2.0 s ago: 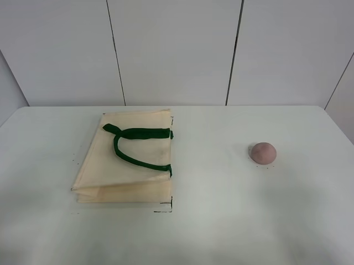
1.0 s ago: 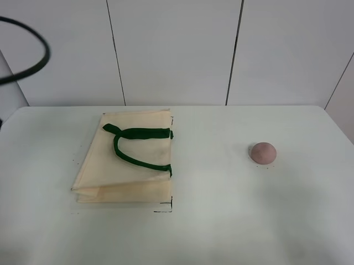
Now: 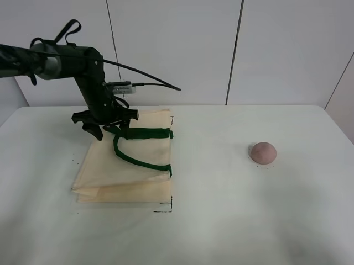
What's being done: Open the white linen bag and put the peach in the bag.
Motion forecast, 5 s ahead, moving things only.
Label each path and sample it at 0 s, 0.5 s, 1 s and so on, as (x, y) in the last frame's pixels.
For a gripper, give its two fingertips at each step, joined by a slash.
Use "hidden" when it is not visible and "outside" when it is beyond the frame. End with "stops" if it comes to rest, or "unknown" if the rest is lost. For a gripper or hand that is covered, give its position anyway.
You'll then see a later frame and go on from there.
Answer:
white linen bag with green handles: (128, 157) (128, 157) (128, 157) (128, 155) (128, 137) (136, 138) (138, 139) (138, 139) (138, 139) (138, 139) (136, 141)
pink peach: (263, 153) (263, 153) (263, 153) (263, 153) (263, 153) (263, 153) (263, 153) (263, 153) (248, 118) (197, 98) (152, 123)
left gripper: (101, 141)/(126, 137) (107, 154)/(131, 152) (113, 142)/(124, 141) (117, 86)/(122, 86) (106, 40)/(110, 40) (102, 44)/(106, 44) (106, 45)/(111, 45) stops
right gripper: outside outside outside outside outside outside (259, 134)/(293, 126) (253, 153)/(278, 147) (241, 119)/(258, 112) (193, 98)/(208, 91) (147, 122)/(162, 116)

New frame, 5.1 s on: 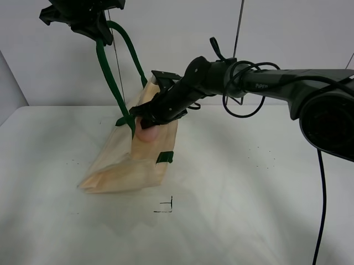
white linen bag with green handles: (136, 142) (132, 146) (133, 144) (133, 144) (133, 144) (133, 144) (133, 144) (133, 145) (133, 152) (132, 158) (132, 158)
pink peach: (147, 129) (141, 144) (143, 143) (143, 143) (143, 143) (143, 143) (143, 143) (143, 143) (145, 144) hidden hidden
left gripper: (106, 45)/(111, 45) (106, 46)/(111, 45) (106, 45)/(111, 45) (106, 45)/(111, 45) (106, 45)/(111, 45) (106, 45)/(111, 45) (106, 45)/(111, 45) (107, 48)/(112, 48) (115, 71)/(120, 71) (125, 117)/(134, 117) (91, 116)/(115, 116)
right gripper: (142, 128)/(157, 122) (134, 128)/(158, 125) (183, 123)/(213, 118) (252, 117)/(285, 114) (267, 115)/(301, 112) (317, 159)/(352, 154) outside outside outside outside outside

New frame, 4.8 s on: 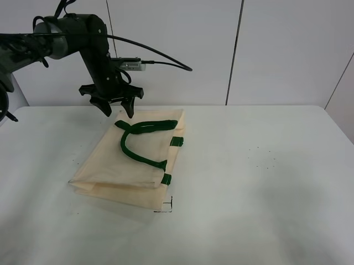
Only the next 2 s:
left gripper: (108, 116)/(131, 118) (66, 114)/(90, 113) (42, 123)/(69, 120) outside outside

